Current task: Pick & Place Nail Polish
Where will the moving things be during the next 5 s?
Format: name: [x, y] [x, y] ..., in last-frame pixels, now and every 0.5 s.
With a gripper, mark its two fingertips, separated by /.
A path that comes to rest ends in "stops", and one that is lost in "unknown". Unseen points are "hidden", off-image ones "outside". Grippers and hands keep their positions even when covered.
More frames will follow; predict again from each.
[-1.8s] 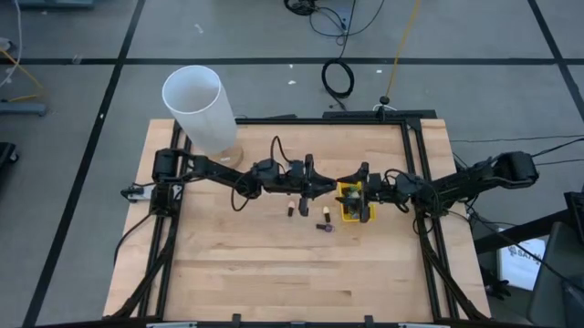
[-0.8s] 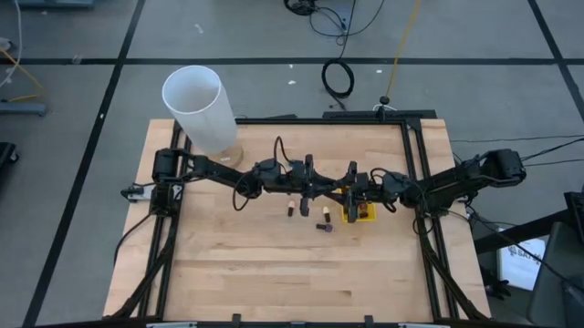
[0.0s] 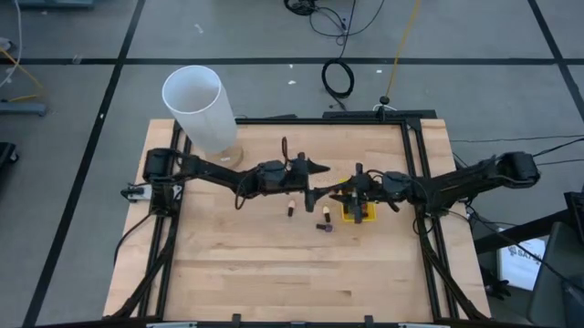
blue nail polish bottle: [335, 190] [344, 194] [351, 198] stops
robot's left gripper: [332, 170]/[336, 189] [310, 159]/[320, 176] [309, 161]/[318, 176] [300, 158]/[308, 171] [290, 156]/[296, 169] [296, 157]/[301, 170] [295, 168]/[299, 181] [296, 191]/[296, 205] [297, 179]/[296, 194] [300, 162]/[301, 177] [297, 176]/[296, 190]
robot's right gripper: [328, 194]/[329, 188] [352, 204]/[354, 199] [353, 210]/[356, 202] [349, 210]/[352, 199] [342, 205]/[343, 193] stops

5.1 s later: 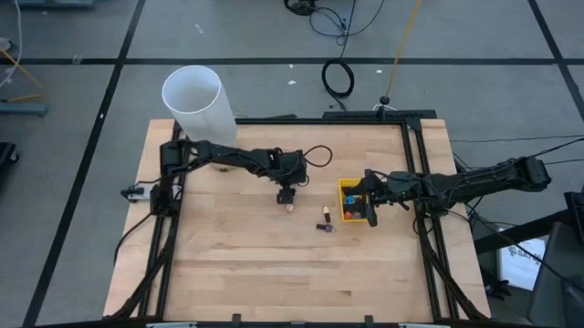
robot's left gripper: [295, 177]/[294, 191] [293, 178]/[293, 187] [294, 180]/[294, 182] [307, 179]/[307, 180] [336, 174]/[336, 176] [341, 183]/[341, 186] [341, 182]/[340, 185] [340, 183]/[340, 185] [340, 184]/[340, 186] [336, 172]/[339, 188] [307, 180]/[313, 199]
robot's right gripper: [343, 206]/[343, 195] [343, 206]/[343, 195] [343, 206]/[343, 195] [343, 206]/[343, 195] [344, 204]/[345, 194] [340, 193]/[341, 180] [330, 197]/[330, 178] [323, 194]/[324, 178] [323, 190]/[323, 183] [326, 194]/[326, 187] [350, 204]/[351, 199]

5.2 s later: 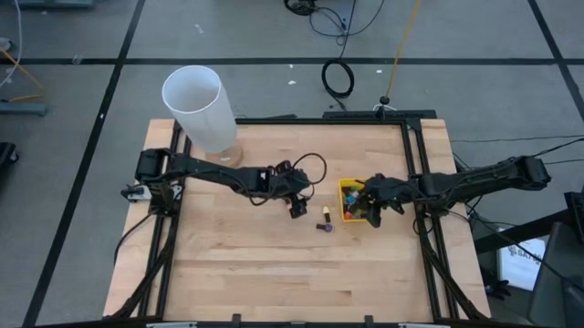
pale pink nail polish bottle: [289, 204] [289, 204] hidden hidden hidden hidden hidden hidden [322, 196] stops
robot's left gripper: [304, 181]/[310, 199] [305, 180]/[311, 199] [283, 184]/[284, 203] [293, 191]/[285, 208] [291, 195]/[282, 210] [288, 202]/[285, 208] [288, 205]/[288, 206] [327, 203]/[326, 205] [324, 197]/[323, 199] stops
robot's right gripper: [354, 206]/[355, 201] [356, 209]/[358, 200] [354, 208]/[356, 199] [353, 208]/[356, 199] [353, 208]/[356, 199] [353, 208]/[356, 199] [353, 208]/[356, 199] [352, 206]/[354, 197] [344, 198]/[345, 187] [331, 202]/[330, 184] [318, 200]/[317, 184]

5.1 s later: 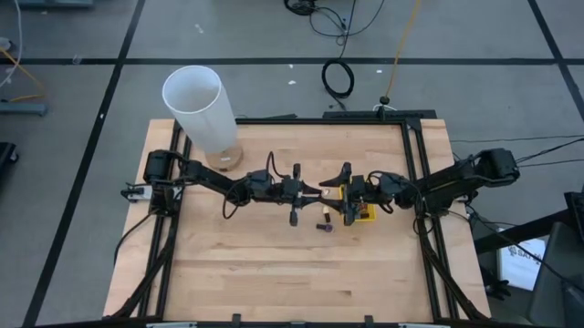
pale pink nail polish bottle: [323, 194] [328, 193] [336, 194] [353, 201] [358, 200] [358, 202] hidden hidden hidden hidden hidden
robot's left gripper: [325, 196]/[325, 198] [325, 195]/[325, 199] [324, 188]/[326, 206] [322, 187]/[325, 209] [322, 188]/[325, 208] [322, 195]/[324, 216] [314, 217]/[312, 235] [324, 222]/[321, 239] [322, 222]/[321, 236] [317, 228]/[317, 230] [317, 234]/[317, 236]
robot's right gripper: [318, 199]/[317, 185] [318, 196]/[317, 189] [329, 195]/[329, 188] [349, 206]/[350, 201] [354, 204]/[355, 199] [346, 206]/[349, 191] [342, 203]/[344, 188] stops

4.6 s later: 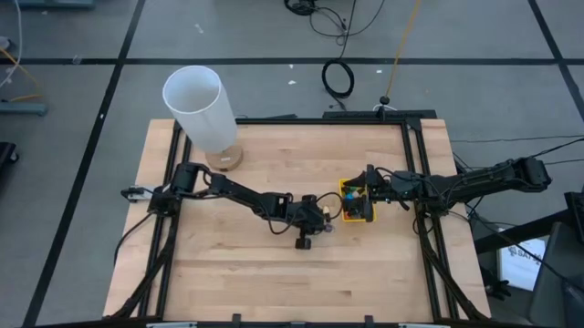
purple nail polish bottle: [325, 228] [324, 232] [325, 228] [318, 216] [313, 205] [314, 200] [315, 197] [315, 198] [319, 196] [324, 193] [349, 196]
robot's left gripper: [317, 228]/[317, 230] [319, 233]/[318, 236] [325, 232]/[324, 234] [318, 218]/[318, 221] [310, 206]/[310, 209] [313, 200]/[314, 203] [313, 199]/[314, 201] [313, 200]/[314, 203] [313, 201]/[314, 203] [311, 198]/[312, 211] [310, 197]/[311, 216]
robot's right gripper: [340, 200]/[342, 185] [340, 200]/[342, 185] [341, 201]/[343, 186] [341, 201]/[343, 186] [341, 200]/[342, 185] [330, 197]/[331, 180] [323, 200]/[321, 183] [311, 208]/[309, 191] [310, 203]/[309, 196] [318, 196]/[317, 190] [343, 193]/[345, 187]

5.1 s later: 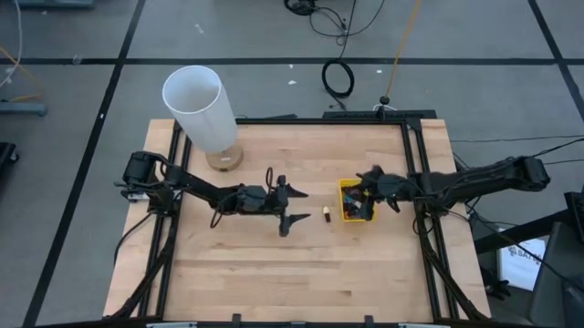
robot's left gripper: [310, 197]/[311, 215] [310, 198]/[311, 215] [310, 198]/[312, 215] [330, 223]/[328, 239] [330, 216]/[331, 231] [315, 225]/[315, 239] [300, 209]/[302, 224] [304, 207]/[306, 222] [302, 215]/[303, 222] [300, 217]/[300, 219] [326, 214]/[326, 216]
robot's right gripper: [347, 194]/[349, 189] [351, 197]/[354, 190] [345, 198]/[351, 184] [338, 190]/[342, 174] [338, 193]/[341, 177] stops

